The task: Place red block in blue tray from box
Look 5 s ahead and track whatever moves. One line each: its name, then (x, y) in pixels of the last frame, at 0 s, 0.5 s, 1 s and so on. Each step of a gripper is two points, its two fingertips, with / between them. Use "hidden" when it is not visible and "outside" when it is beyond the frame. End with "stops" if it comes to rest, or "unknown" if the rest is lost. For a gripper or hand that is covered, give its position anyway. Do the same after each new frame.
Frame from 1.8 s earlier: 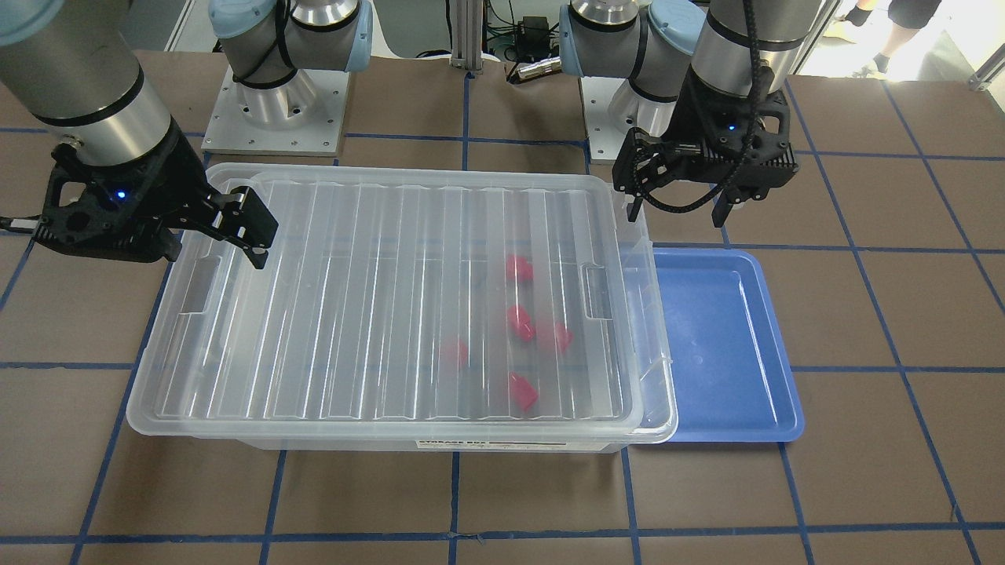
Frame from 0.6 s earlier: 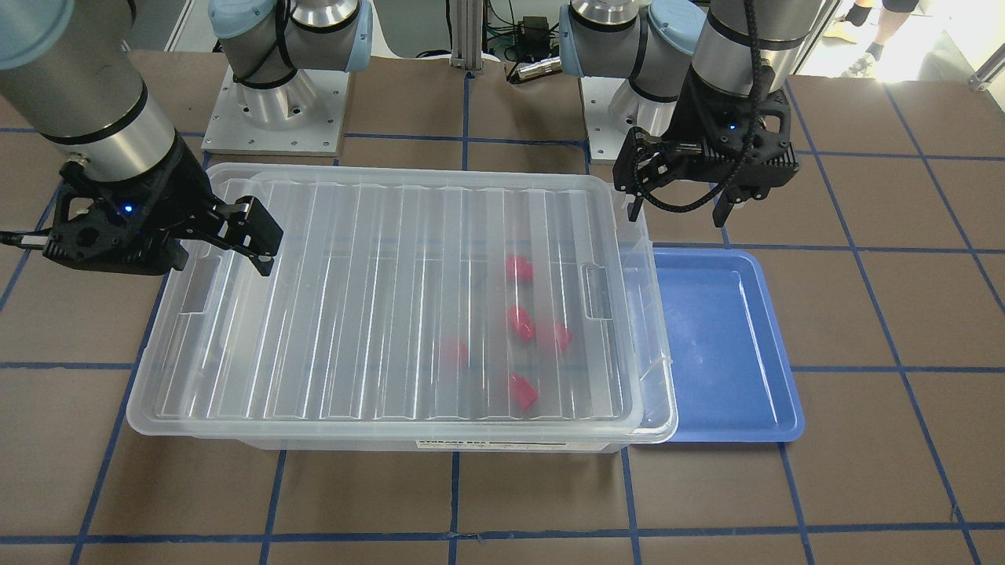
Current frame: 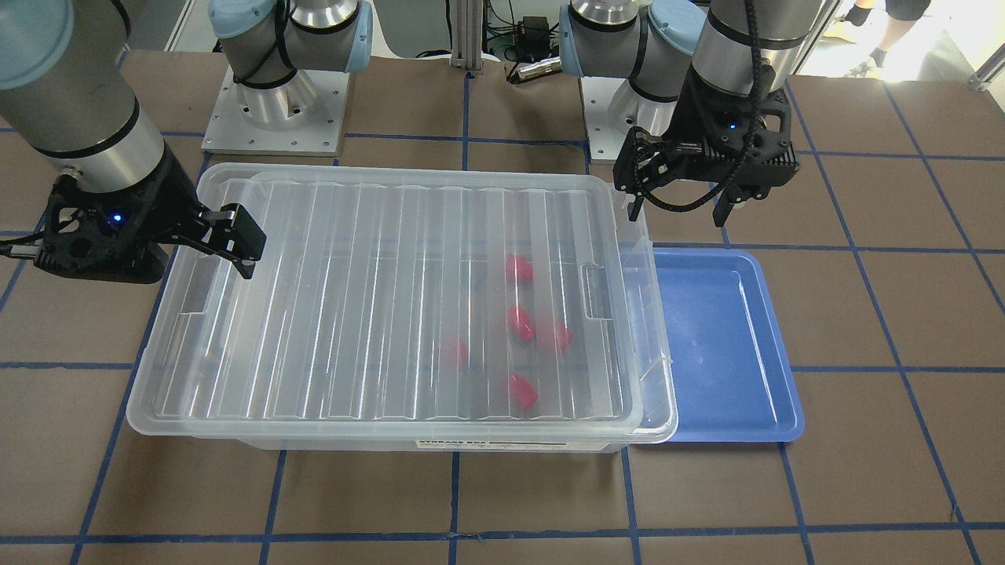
clear plastic box lid: (393, 298) (393, 298) (393, 298) (393, 298) (393, 298) (393, 298) (380, 297) (362, 296) (344, 295) (324, 293) (305, 291)
robot's right gripper: (248, 271)/(168, 265) (216, 278)/(138, 273) (188, 288)/(113, 285) (189, 295)/(116, 294) (196, 295)/(126, 294) (191, 298)/(119, 298) (172, 297)/(100, 298) (158, 295)/(86, 298) (137, 293)/(64, 296) (113, 287)/(40, 291) (96, 284)/(23, 289)

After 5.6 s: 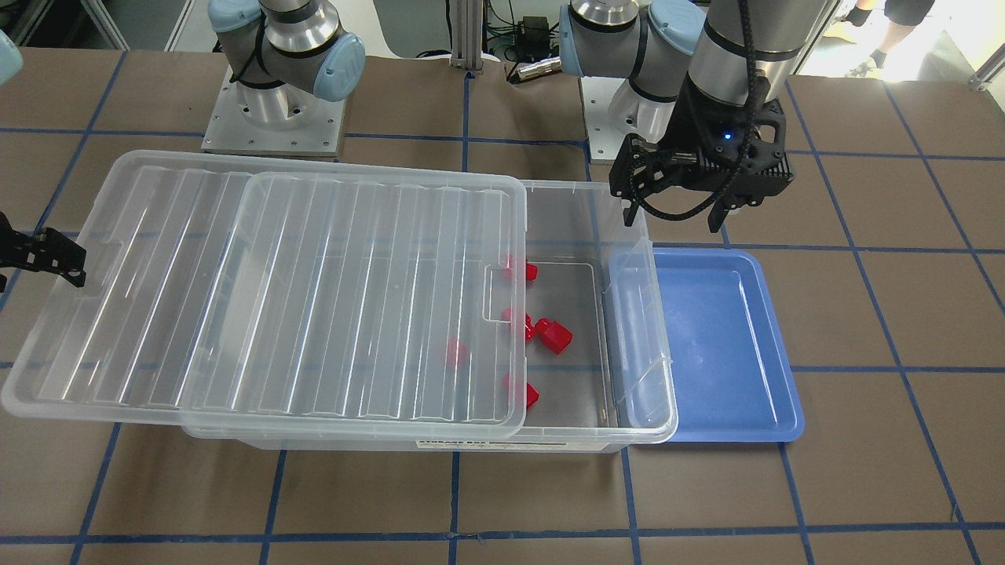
clear plastic box lid: (283, 289) (270, 288) (257, 288) (247, 287) stops
robot's left gripper: (711, 223)/(633, 219) (706, 229)/(629, 225) (697, 236)/(620, 232) (660, 246)/(591, 243) (619, 280)/(554, 280) (595, 302)/(534, 301) (583, 306)/(525, 303) (585, 305)/(529, 310) (581, 304)/(532, 324) (573, 311)/(534, 342) (573, 310)/(538, 341)
robot's right gripper: (77, 281)/(4, 285) (67, 280)/outside (53, 276)/outside (34, 269)/outside (27, 270)/outside (57, 279)/outside (115, 255)/(29, 253) (135, 255)/(50, 253) (134, 250)/(48, 248) (159, 227)/(75, 225) (238, 210)/(156, 208)

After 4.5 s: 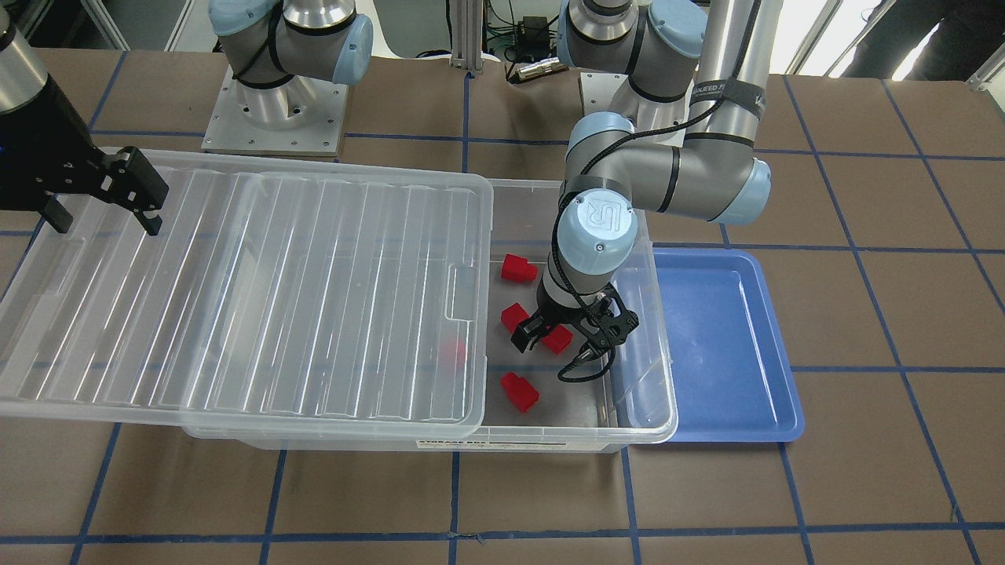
red block: (553, 334) (553, 335) (554, 337) (555, 336) (558, 327) (561, 318) (605, 315) (666, 314) (726, 313) (740, 319) (728, 329)
robot's left gripper: (574, 310)/(534, 342) (573, 310)/(538, 342) (571, 312)/(539, 341) (560, 325)/(548, 335) (560, 326)/(549, 336) (560, 315)/(547, 325) (577, 265)/(562, 274) (655, 240)/(636, 243) (744, 275)/(726, 275) (737, 317)/(721, 316) (729, 325)/(708, 325)
robot's right gripper: (155, 229)/(72, 227) (233, 212)/(151, 211) (262, 190)/(183, 188) (264, 191)/(185, 189) (264, 192)/(185, 190) (264, 190)/(185, 188) (265, 192)/(187, 190) (266, 192)/(187, 190) (267, 193)/(189, 191) (272, 203)/(196, 201) (271, 212)/(195, 211)

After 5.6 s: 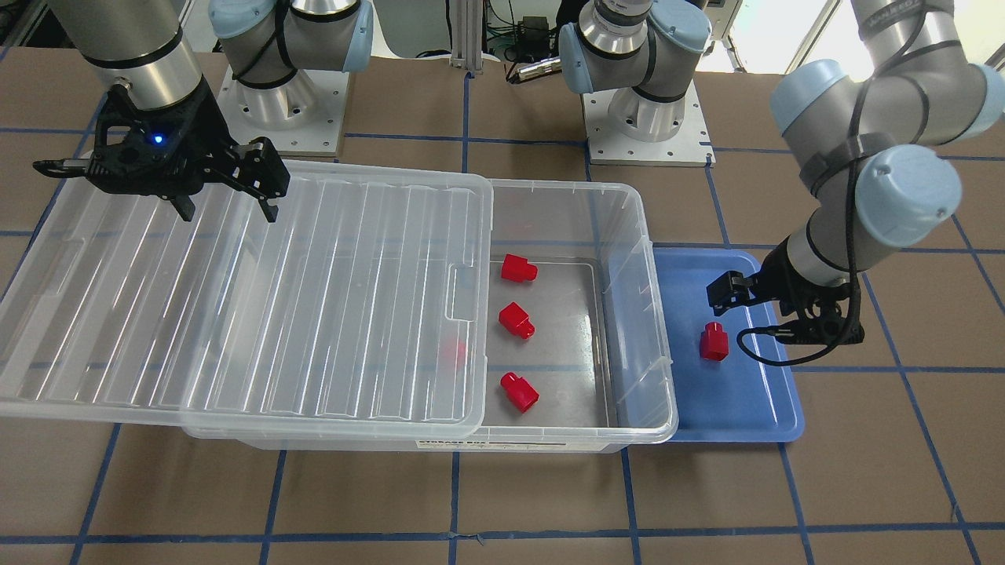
clear plastic box lid: (247, 287) (247, 287) (247, 287) (247, 287) (247, 287) (247, 287) (258, 289) (270, 291) (282, 293) (293, 294) (304, 294)
robot's left gripper: (780, 308)/(720, 308) (752, 230)/(678, 232) (708, 198)/(630, 195) stops
robot's right gripper: (271, 216)/(195, 215) (270, 215)/(193, 213) (261, 215)/(184, 213) (146, 223)/(65, 223) (20, 219)/outside outside (21, 246)/outside (38, 251)/outside (62, 261)/outside (91, 264)/(24, 260) (119, 263)/(52, 257)

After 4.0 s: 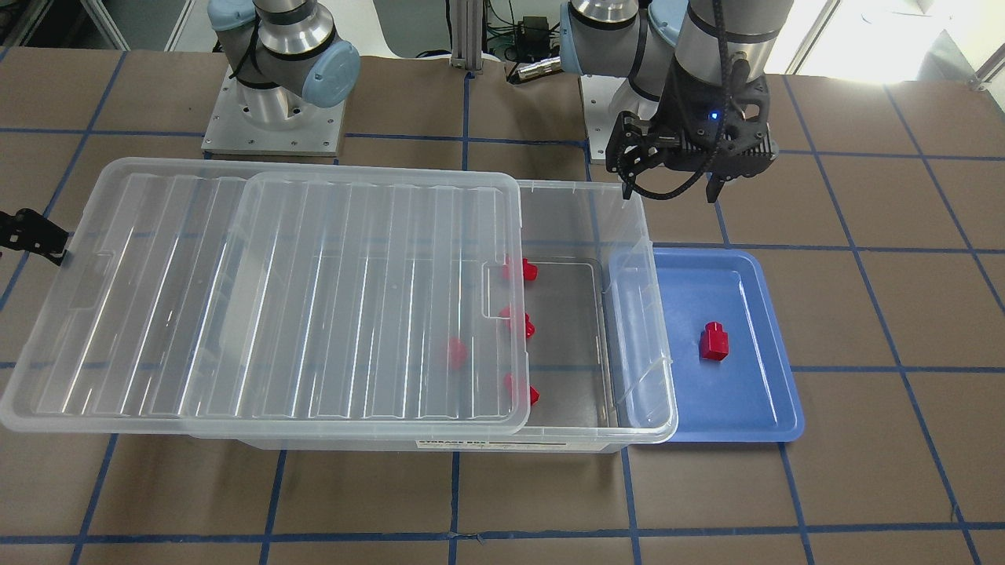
clear plastic box lid: (283, 293) (294, 294) (305, 294) (316, 295) (317, 295) (321, 295) (334, 295) (353, 296) (370, 297) (381, 298) (391, 298)
robot's right gripper: (64, 262)/outside (93, 264)/(26, 260) (120, 262)/(54, 257) (96, 258)/(21, 254) (88, 266)/(15, 266) (101, 272)/(31, 270) (114, 274)/(47, 272) (129, 273)/(63, 271) (145, 277)/(81, 274) (155, 277)/(94, 276) (167, 276)/(107, 276)

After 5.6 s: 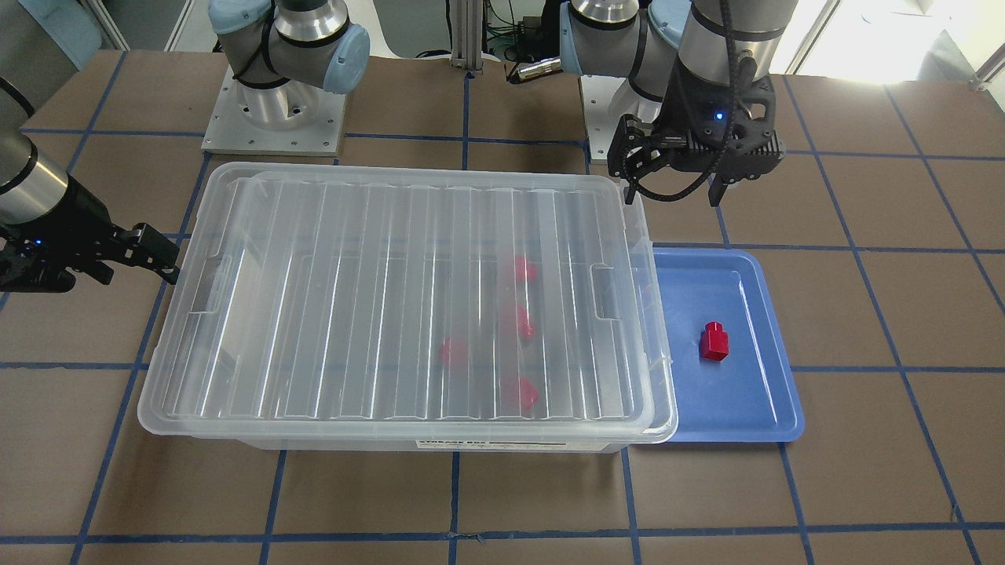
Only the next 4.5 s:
robot's right gripper: (172, 278)/(109, 278) (138, 266)/(68, 264) (160, 208)/(81, 210) (244, 168)/(165, 168) (279, 182)/(200, 183) (269, 201)/(189, 200) (272, 202)/(192, 201) (271, 203)/(191, 203) (268, 208)/(188, 211) (220, 228)/(141, 229)

